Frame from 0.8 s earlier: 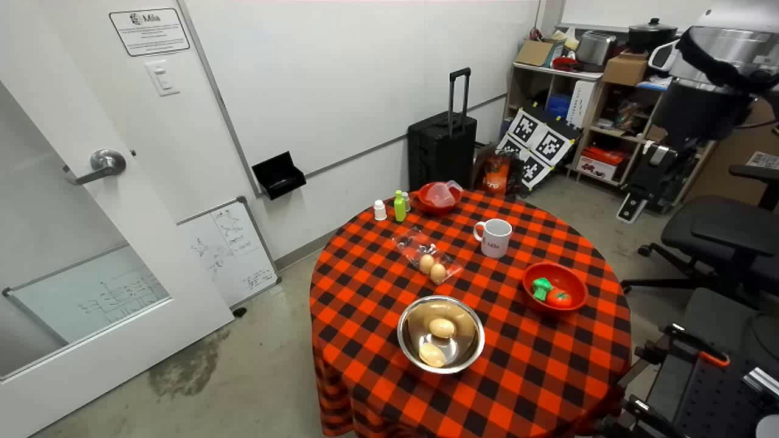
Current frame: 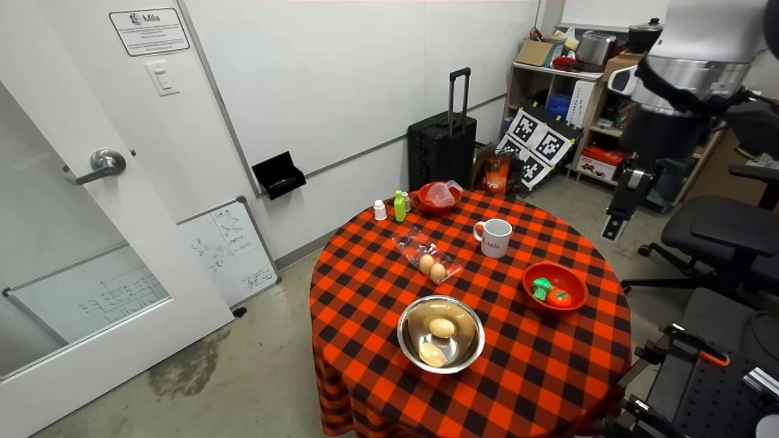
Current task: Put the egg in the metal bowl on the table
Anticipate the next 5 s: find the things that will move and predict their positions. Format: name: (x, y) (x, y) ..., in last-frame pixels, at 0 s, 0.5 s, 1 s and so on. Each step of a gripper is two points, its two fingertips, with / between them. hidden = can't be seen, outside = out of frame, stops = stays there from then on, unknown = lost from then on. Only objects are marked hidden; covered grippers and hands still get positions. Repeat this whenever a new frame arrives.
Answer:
gripper: (621, 212)/(606, 236) (552, 235)/(542, 265) (504, 257)/(498, 290) (475, 274)/(471, 307) (460, 290)/(455, 321) (449, 302)/(445, 332) (445, 309)/(441, 338) (445, 316)/(441, 346) (447, 318)/(444, 348) stops

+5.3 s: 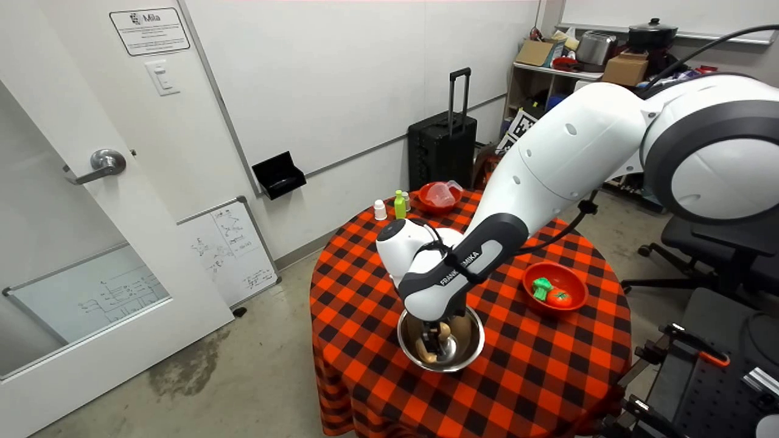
brown egg: (439, 330) (439, 329) (438, 328) (438, 326) (436, 326) (457, 308) (488, 288) (502, 281) (492, 282) (487, 282) (486, 285)
gripper: (446, 321)/(442, 351) (444, 318)/(440, 347) (445, 322)/(442, 340) (444, 321)/(441, 336) (440, 321)/(438, 337) (459, 304)/(456, 321) (496, 280)/(489, 295) (514, 277)/(505, 289) (500, 280)/(491, 290) (494, 277)/(485, 287) (496, 285)/(486, 295)

